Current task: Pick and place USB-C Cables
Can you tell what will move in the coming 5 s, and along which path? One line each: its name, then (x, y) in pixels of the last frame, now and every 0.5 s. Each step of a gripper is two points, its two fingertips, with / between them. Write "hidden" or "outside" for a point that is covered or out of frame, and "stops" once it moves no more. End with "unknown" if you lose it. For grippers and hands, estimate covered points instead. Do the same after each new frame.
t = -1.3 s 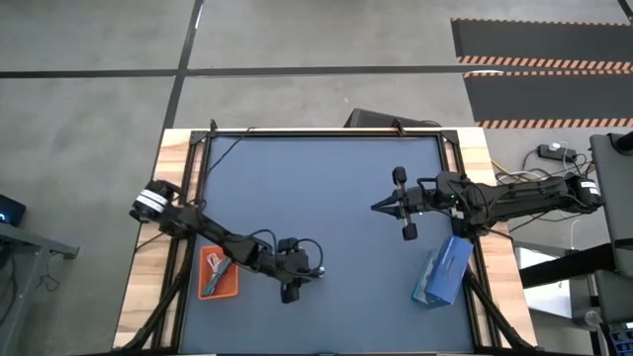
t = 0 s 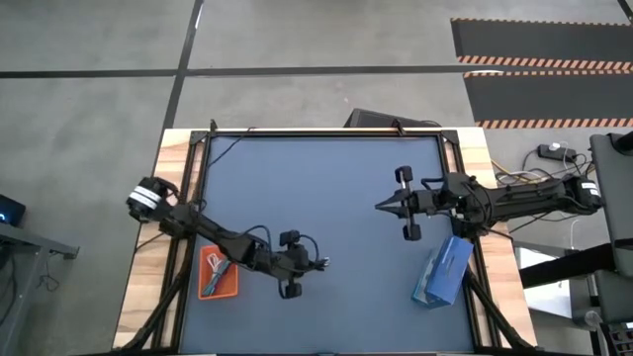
black coiled USB-C cable: (319, 265) (284, 263) (248, 262) (226, 261) hidden hidden hidden hidden hidden hidden hidden
robot's left gripper: (316, 266)/(316, 267) (305, 254)/(305, 255) (234, 255)/(234, 255) (208, 264)/(209, 264) (210, 267)/(211, 267) (214, 270)/(214, 270) (213, 267)/(214, 268) (211, 267)/(216, 269) (210, 269)/(218, 274) (215, 270)/(215, 270) (219, 268)/(220, 268)

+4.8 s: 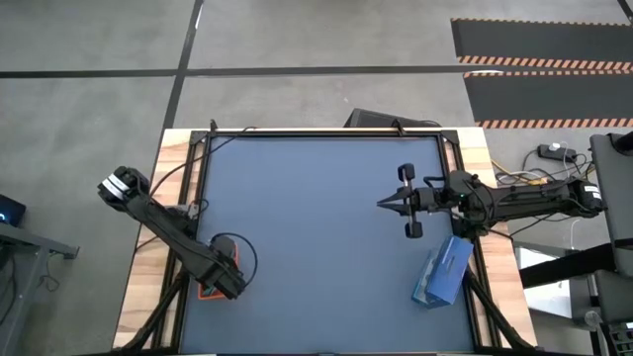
robot's left gripper: (214, 269)/(214, 269) (265, 259)/(265, 259) (280, 221)/(280, 221) (251, 200)/(251, 200) (241, 197)/(241, 197) (250, 201)/(250, 201) stops
robot's right gripper: (377, 204)/(377, 204) (378, 201)/(378, 201) (378, 182)/(378, 182) (383, 184)/(383, 184) (392, 186)/(392, 186) (405, 190)/(405, 190) (404, 200)/(404, 200) (395, 205)/(395, 205) stops

